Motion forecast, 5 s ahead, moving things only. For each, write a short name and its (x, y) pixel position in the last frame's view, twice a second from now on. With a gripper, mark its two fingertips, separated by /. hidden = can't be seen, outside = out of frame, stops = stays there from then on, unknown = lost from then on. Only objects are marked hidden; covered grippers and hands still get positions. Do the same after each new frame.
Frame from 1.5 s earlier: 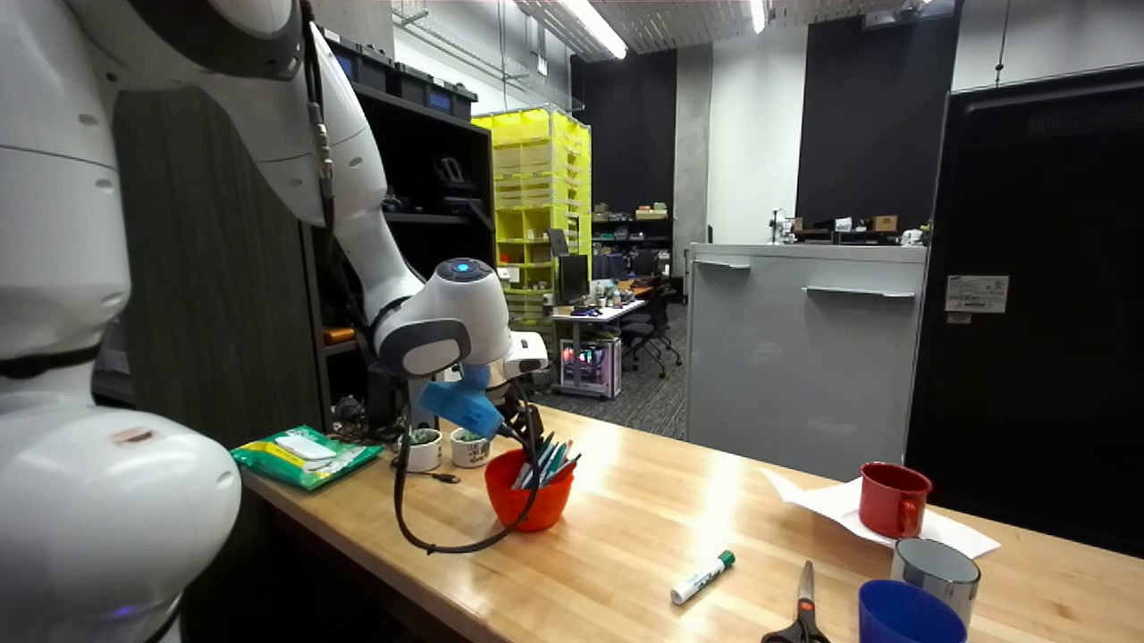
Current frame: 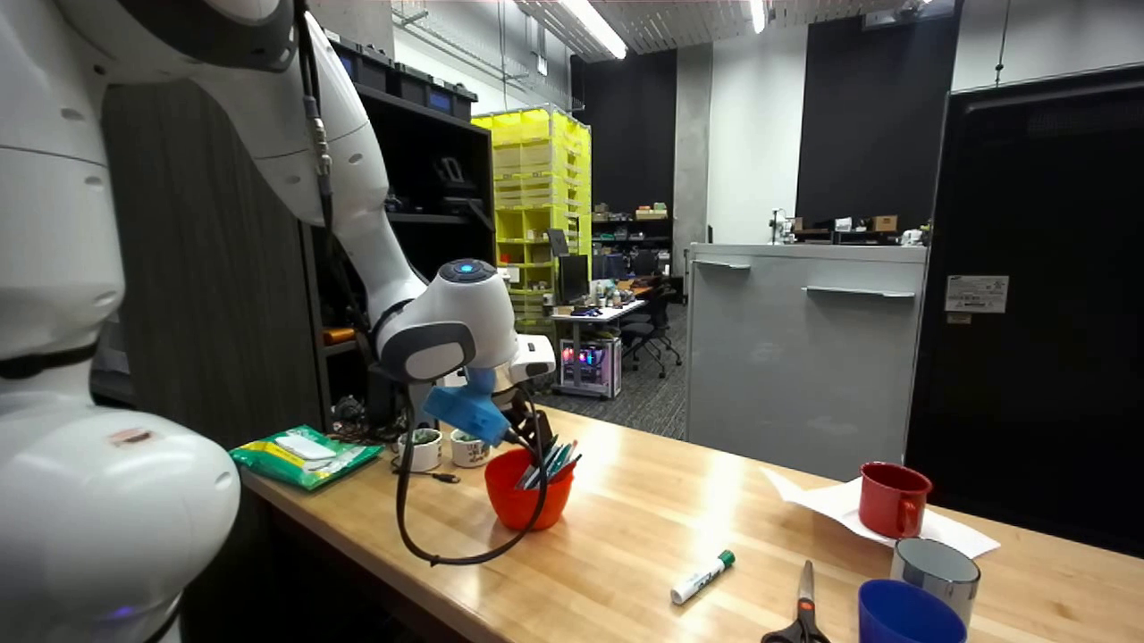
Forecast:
gripper: (536, 455)/(497, 436) (539, 454)/(500, 435) (540, 450)/(501, 431) (540, 453)/(501, 434) (539, 458)/(500, 439) (538, 462)/(500, 442) (538, 464)/(505, 446) (528, 461)/(515, 454) (525, 459)/(514, 453) (521, 450)/(511, 444) (522, 431)/(512, 425)

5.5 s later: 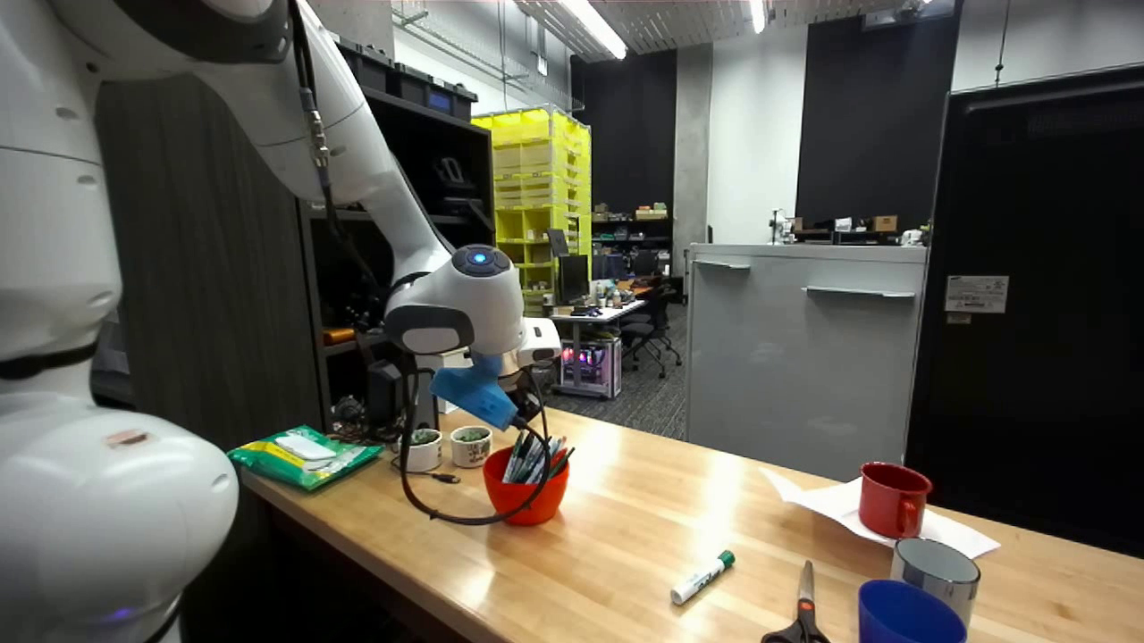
grey marker with black cap: (522, 466) (522, 466) (522, 466) (512, 464) (503, 463) (497, 464) (503, 452) (510, 426) (545, 417) (599, 424) (666, 518)
red plastic bowl: (526, 488) (526, 488) (526, 488) (513, 488) (501, 487) stops
gripper: (521, 426)/(511, 421) (528, 431)/(502, 418) (533, 441)/(493, 421) (524, 449)/(497, 435) (513, 445)/(507, 442) (514, 444)/(507, 441) (518, 431)/(512, 428) (523, 402)/(516, 399) (544, 365)/(537, 363) (605, 390)/(598, 390) (682, 479)/(673, 479)

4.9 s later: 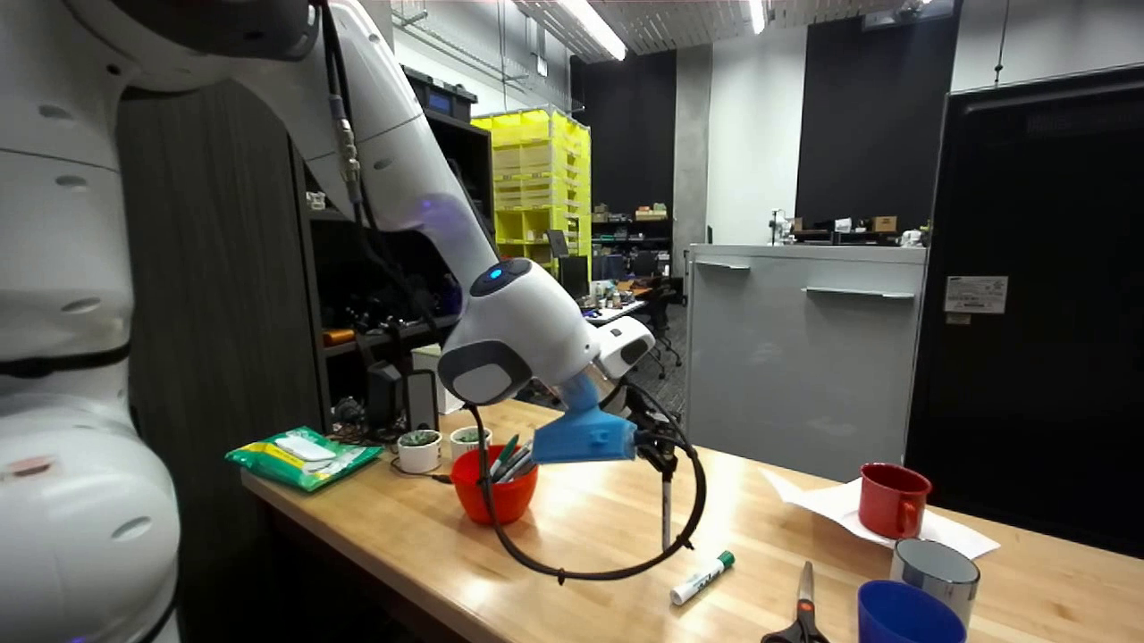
grey marker with black cap: (667, 505) (660, 596) (622, 597) (602, 594) (595, 592) stops
gripper: (672, 465)/(663, 466) (675, 563)/(665, 563) (628, 567)/(619, 569) (624, 541)/(596, 547) (624, 530)/(570, 540) (617, 541)/(562, 549) (609, 530)/(555, 538) (610, 530)/(555, 538) (608, 544)/(552, 551) (624, 536)/(568, 549) (619, 526)/(564, 542)

